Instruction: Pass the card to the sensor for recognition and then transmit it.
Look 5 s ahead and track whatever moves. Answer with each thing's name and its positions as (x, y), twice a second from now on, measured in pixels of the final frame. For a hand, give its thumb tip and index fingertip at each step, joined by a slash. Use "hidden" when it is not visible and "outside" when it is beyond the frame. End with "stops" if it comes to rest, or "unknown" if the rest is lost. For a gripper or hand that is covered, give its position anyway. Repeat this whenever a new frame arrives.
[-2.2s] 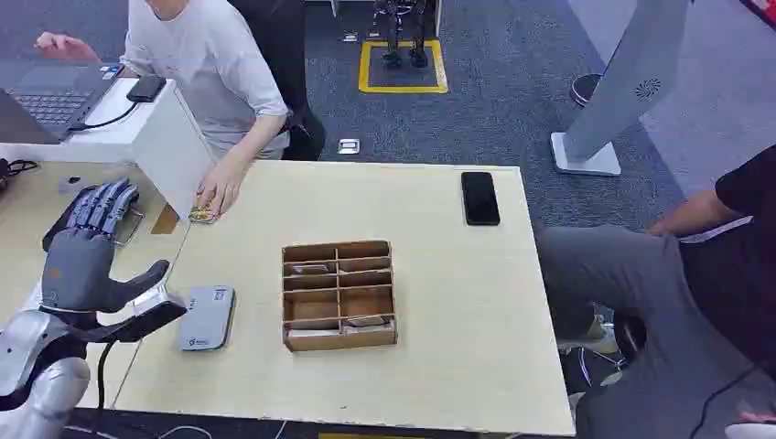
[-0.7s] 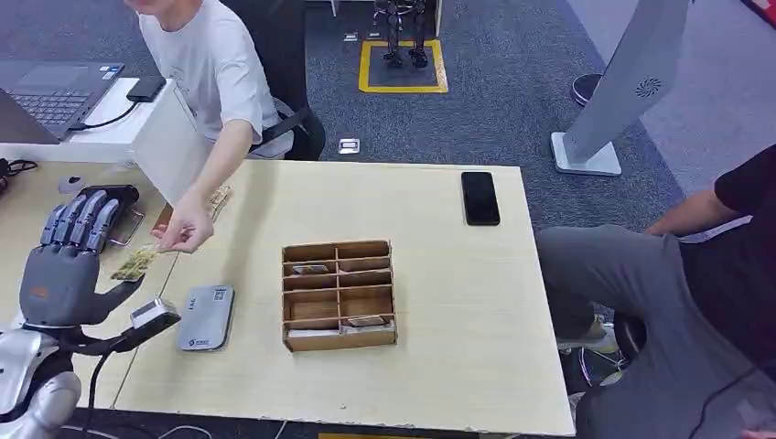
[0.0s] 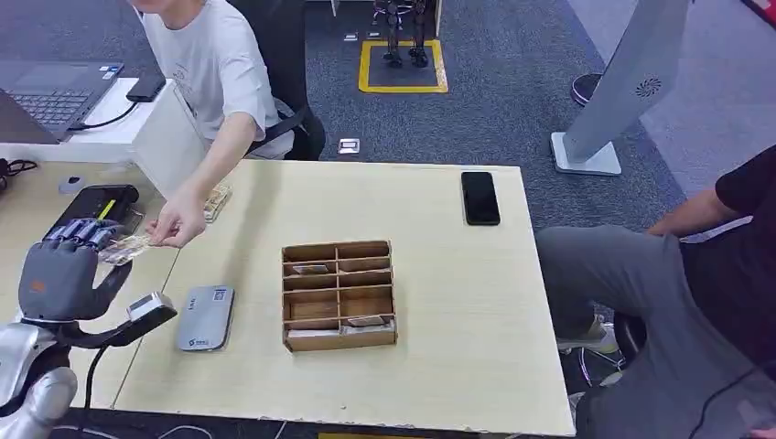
yellow picture card: (125, 249) (139, 252) (172, 286) (202, 305) (219, 300) (218, 291) (214, 291) (194, 292) (177, 300) stops
white handheld controller: hidden (758, 392) (727, 382) (688, 383) (660, 402) (652, 437) hidden hidden hidden hidden (664, 435)
robot hand: (127, 261)/(114, 232) (130, 252)/(133, 243) (162, 285)/(166, 276) (195, 303)/(199, 294) (216, 300)/(219, 290) (215, 290)/(216, 280) (211, 291)/(212, 282) (192, 292)/(192, 283) (173, 300)/(170, 287) stops
white-shirted person's right-side hand: (153, 238)/(148, 243) (192, 214)/(188, 227) (212, 197)/(208, 213) (210, 201)/(202, 215) (214, 206)/(199, 220) (216, 204)/(197, 221) (214, 200)/(196, 218) (204, 182)/(194, 203) stops
black-shirted person's hand: outside (761, 372)/(724, 389) (726, 364)/(694, 381) (681, 364)/(657, 384) (653, 383)/(634, 405) (649, 423)/(635, 437) outside outside outside (669, 432)/(661, 437) (661, 423)/(646, 437)

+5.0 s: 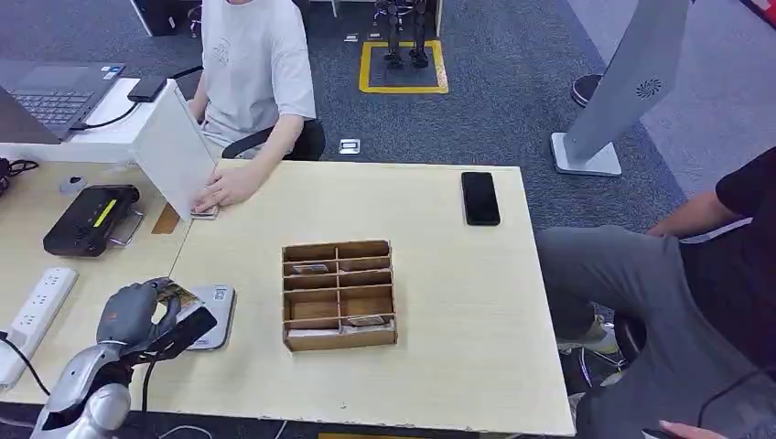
yellow picture card: (178, 297) (185, 302) (188, 308) (189, 313) (189, 318) (187, 322) (186, 324) (186, 324) (161, 273) (118, 188) (75, 103)
gray card reader: (206, 318) (206, 318) (205, 320) (203, 325) (200, 329) (199, 331) (199, 333) (199, 333) (203, 332) (209, 330) (216, 327)
white handheld controller: (664, 435) (665, 432) hidden hidden hidden hidden hidden (753, 348) (731, 339) (695, 323) (658, 308)
robot hand: (176, 298)/(173, 287) (183, 304)/(179, 293) (187, 310)/(184, 298) (189, 314)/(189, 303) (191, 319)/(193, 308) (188, 323)/(192, 312) (186, 326)/(188, 314) (184, 327)/(185, 315) (156, 276)/(152, 265) (111, 190)/(100, 181) (65, 104)/(48, 97)
white-shirted person's right-side hand: (209, 179)/(194, 204) (209, 181)/(197, 203) (209, 182)/(198, 203) (208, 183)/(198, 204) (208, 184)/(199, 205) (207, 184)/(199, 205) (208, 185)/(199, 206) (208, 185)/(200, 207) (201, 166)/(193, 189) (189, 134)/(181, 158) (177, 102)/(169, 127)
black-shirted person's hand: (661, 423)/(646, 437) (657, 417)/(642, 437) outside outside outside outside outside (765, 327)/(720, 338) (743, 321)/(699, 332) (706, 311)/(664, 321) (669, 301)/(629, 310)

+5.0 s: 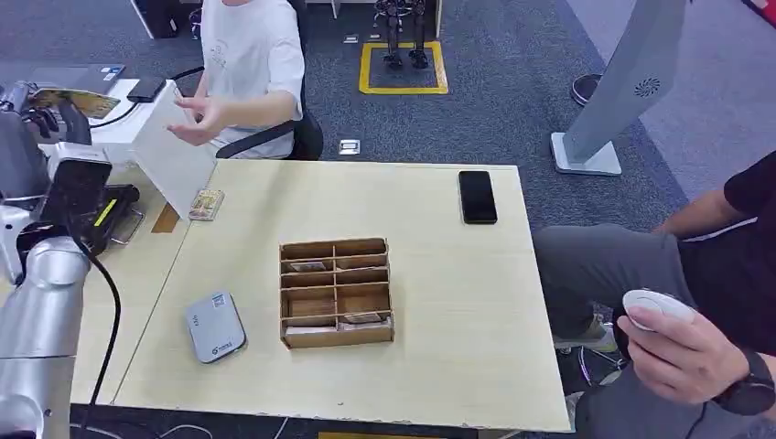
yellow picture card: (75, 103) (108, 116) (114, 119) (116, 121) (126, 131) (135, 137) (141, 141) (147, 146) (154, 150) (175, 173) (195, 195)
white handheld controller: (658, 308) (662, 310) (675, 331) (685, 345) (682, 342) (680, 340) (679, 340) (680, 342) (680, 343) (718, 305) (755, 267)
robot hand: (65, 104)/(48, 97) (98, 115)/(84, 107) (104, 118)/(90, 109) (107, 120)/(92, 111) (119, 131)/(101, 119) (128, 138)/(109, 125) (135, 143)/(114, 129) (144, 149)/(113, 116) (155, 156)/(112, 101) (161, 162)/(105, 97) (166, 168)/(98, 94)
white-shirted person's right-side hand: (177, 102)/(169, 127) (136, 107)/(134, 122) (149, 119)/(141, 126) (152, 122)/(144, 129) (164, 134)/(159, 141) (171, 141)/(173, 148) (177, 146)/(183, 152) (179, 149)/(182, 156) (182, 153)/(181, 159) (193, 165)/(193, 178) (204, 178)/(205, 196)
black-shirted person's hand: (669, 301)/(629, 310) (671, 301)/(632, 311) (668, 308)/(640, 333) (676, 322)/(649, 348) (674, 319)/(647, 344) (672, 318)/(645, 343) (671, 319)/(644, 343) (671, 321)/(644, 344) (672, 323)/(645, 346) (706, 290)/(692, 313) (740, 257)/(739, 280)

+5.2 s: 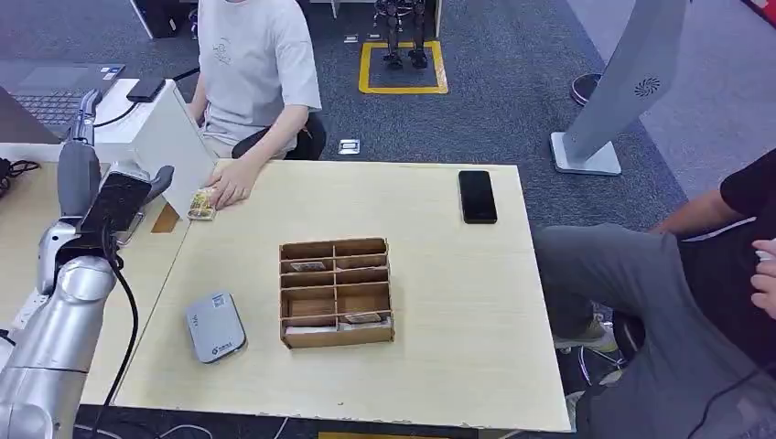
white handheld controller: (770, 252) (766, 251) (749, 253) (716, 261) (695, 265) (679, 257) (661, 259) (641, 271) (630, 276) (631, 270) (635, 265)
robot hand: (169, 170)/(96, 92) (233, 264)/(219, 185) (273, 329)/(297, 252) (276, 335)/(306, 262) (278, 319)/(310, 253) (285, 316)/(317, 251) (296, 315)/(326, 248) (307, 311)/(335, 242) (312, 307)/(335, 237) (306, 305)/(324, 236) (300, 300)/(317, 231)
black-shirted person's hand: (754, 244)/(758, 267) (756, 244)/(746, 254) (746, 246)/(722, 249) (718, 254)/(688, 260) (698, 258)/(668, 264) (684, 251)/(653, 256) (669, 253)/(636, 259) (652, 263)/(617, 271) (641, 267)/(605, 277) (641, 263)/(605, 271) (646, 257)/(609, 265)

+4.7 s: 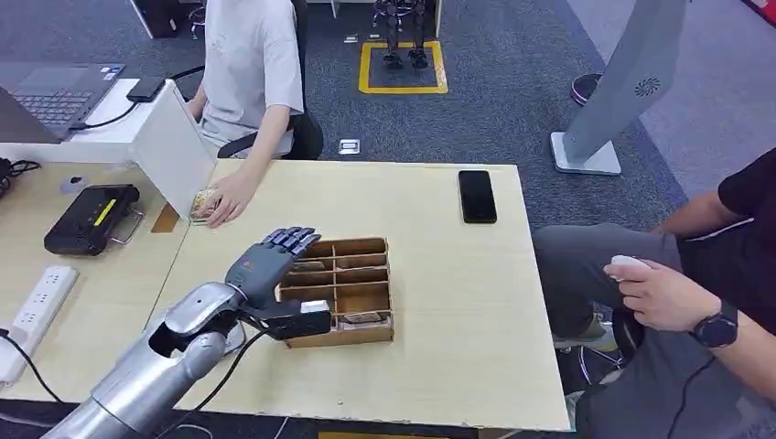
brown compartment box: (336, 292) (336, 292) (336, 292) (336, 292) (336, 292) (335, 295) (333, 307) (334, 309) stops
white handheld controller: (632, 268) (635, 264) (631, 266) (630, 271) (632, 277) (634, 279) (650, 273) (718, 242) (758, 233) (753, 233) (727, 247)
robot hand: (303, 304)/(320, 235) (300, 294)/(316, 224) (301, 289)/(317, 217) (302, 289)/(319, 219) (302, 289)/(319, 221) (303, 278)/(309, 246) (300, 268)/(305, 261) (300, 269)/(305, 262) (297, 263)/(301, 255) stops
white-shirted person's right-side hand: (209, 188)/(202, 211) (210, 187)/(199, 209) (202, 191)/(197, 208) (195, 195)/(197, 210) (194, 195)/(197, 210) (198, 194)/(198, 209) (201, 188)/(196, 206) (197, 197)/(201, 213) (198, 196)/(209, 218) (196, 199)/(207, 218) (230, 190)/(239, 211)
black-shirted person's hand: (641, 261)/(605, 269) (646, 256)/(609, 264) (643, 260)/(606, 267) (642, 265)/(606, 273) (642, 270)/(611, 280) (644, 271)/(614, 283) (660, 264)/(629, 276) (735, 239)/(691, 244) (769, 230)/(730, 235) (766, 230)/(725, 239) (746, 245)/(694, 253)

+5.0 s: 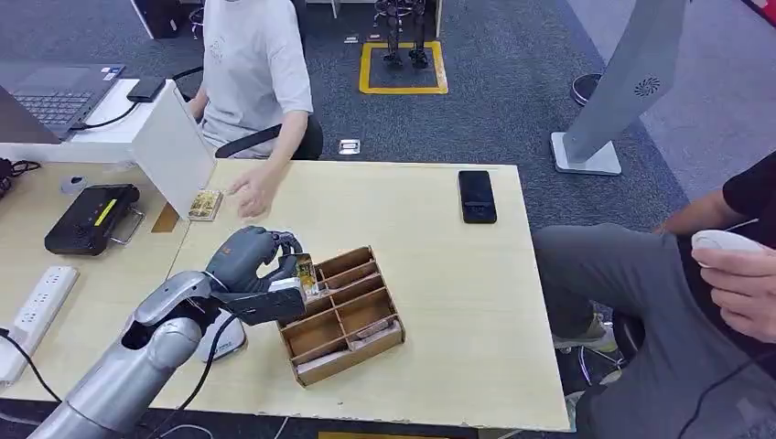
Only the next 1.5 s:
yellow picture card: (303, 276) (258, 223) (213, 170) (201, 162)
white handheld controller: (727, 247) (681, 253) (635, 260) (624, 261)
robot hand: (296, 261)/(299, 252) (246, 208)/(250, 199) (196, 155)/(201, 145) (190, 148)/(194, 138)
white-shirted person's right-side hand: (230, 190)/(239, 211) (225, 172)/(229, 185) (220, 153)/(220, 159) (212, 149)/(215, 158)
black-shirted person's hand: (746, 245)/(694, 253) (702, 250)/(651, 261) (657, 255)/(608, 268) (645, 254)/(596, 268)

